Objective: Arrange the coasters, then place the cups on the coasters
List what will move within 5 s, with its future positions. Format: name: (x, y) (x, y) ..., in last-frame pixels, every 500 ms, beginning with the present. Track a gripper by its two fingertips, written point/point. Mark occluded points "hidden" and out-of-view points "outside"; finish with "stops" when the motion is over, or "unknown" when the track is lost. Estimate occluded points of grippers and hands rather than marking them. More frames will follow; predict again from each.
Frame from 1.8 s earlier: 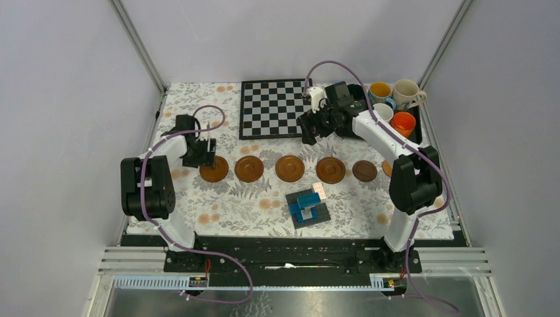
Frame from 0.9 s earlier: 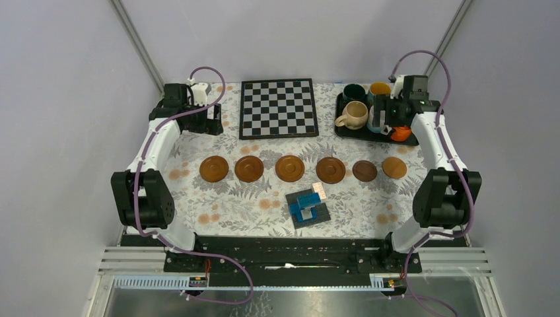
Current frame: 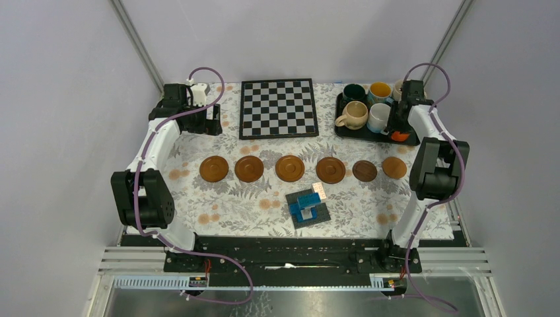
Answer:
orange cup: (403, 125) (403, 125) (403, 125) (403, 125) (402, 124) (402, 123) (403, 121) (392, 101) (325, 107) (253, 125) (225, 138)
robot's left gripper: (199, 128)/(222, 131) (199, 128)/(222, 131) (200, 128)/(222, 131) (200, 129)/(222, 132) (200, 131)/(223, 133) (200, 132)/(223, 134) (200, 133)/(223, 135) (199, 133)/(222, 135) (180, 136)/(203, 133) (163, 141)/(185, 133) (155, 146)/(177, 135)
robot's right gripper: (391, 131)/(400, 132) (401, 134)/(408, 135) (394, 136)/(409, 139) (397, 132)/(406, 133) (396, 136)/(406, 137) (401, 139)/(404, 140) (405, 139)/(408, 139) (398, 123)/(402, 122) (315, 109)/(318, 108) (260, 137)/(262, 135) (233, 157)/(235, 155)

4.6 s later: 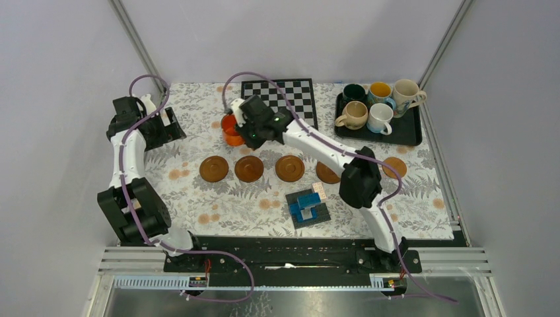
orange cup: (233, 130) (222, 141) (212, 152) (209, 158) stops
robot's left gripper: (162, 144)/(185, 135) (152, 143)/(174, 132) (147, 144)/(169, 131) stops
robot's right gripper: (248, 145)/(251, 143) (230, 161)/(232, 159) (222, 170)/(225, 167) (223, 172)/(225, 170) (222, 175)/(225, 173) (222, 176)/(224, 174) (219, 175)/(223, 172) (218, 177)/(223, 173) (217, 180)/(222, 175) (213, 183)/(223, 173) (216, 166)/(233, 150)

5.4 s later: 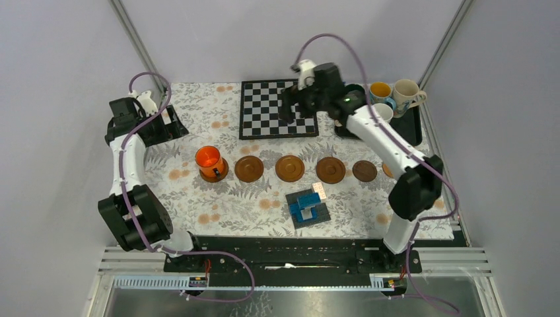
white and pale blue mug: (380, 118) (380, 118) (380, 118) (380, 117) (378, 119) (366, 99) (299, 108) (254, 135) (243, 153) (245, 159) (249, 161)
robot's left gripper: (165, 138)/(187, 131) (161, 128)/(183, 122) (162, 130)/(184, 123) (161, 131)/(183, 123) (161, 131)/(183, 123) (162, 131)/(184, 123) (156, 135)/(179, 126) (153, 136)/(176, 127) stops
robot's right gripper: (278, 117)/(297, 108) (368, 124)/(388, 119) (380, 133)/(396, 129) (380, 129)/(390, 126) (382, 131)/(385, 130) (381, 116)/(384, 115) (303, 117)/(306, 115) (264, 147)/(267, 144) (250, 163)/(253, 161) (253, 168)/(256, 166) (257, 171)/(260, 170)

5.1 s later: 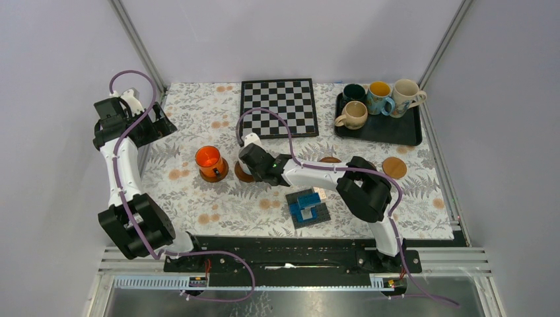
robot's right gripper: (257, 171)/(260, 170) (255, 174)/(258, 172) (250, 175)/(257, 171) (243, 178)/(262, 168) (246, 150)/(265, 135) (331, 106)/(354, 104) (398, 100)/(419, 98) (415, 99)/(435, 88) (414, 105)/(430, 90) (415, 103)/(428, 87) (412, 106)/(422, 93)

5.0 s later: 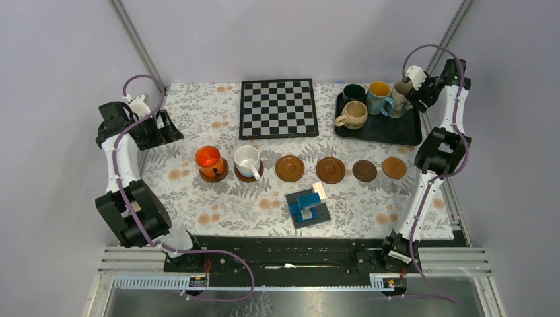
tall cream patterned mug: (402, 99) (401, 99) (399, 99) (397, 98) (401, 100) (404, 103) (404, 108) (403, 114) (404, 116) (403, 117) (403, 106)
robot's right gripper: (412, 106)/(421, 93) (408, 112)/(416, 102) (406, 112)/(413, 105) (402, 113)/(406, 109) (400, 112)/(403, 111) (408, 112)/(411, 111) (408, 121)/(412, 120) (408, 126)/(414, 125) (408, 131)/(414, 129) (408, 130)/(411, 130) (408, 119)/(412, 119)

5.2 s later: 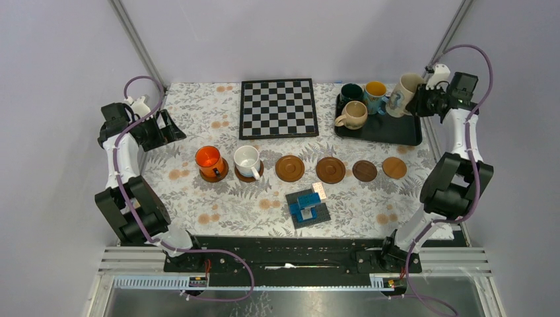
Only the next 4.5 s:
tall cream patterned mug: (403, 95) (326, 108) (308, 142) (301, 148) (296, 153) (293, 157) stops
robot's right gripper: (406, 107)/(409, 106) (335, 118)/(338, 116) (315, 153)/(318, 151) (307, 160)/(311, 157) (302, 164)/(305, 162) (299, 168)/(302, 166) (298, 168)/(302, 166) (294, 167)/(300, 161) (294, 170)/(302, 162) (297, 145)/(313, 134)

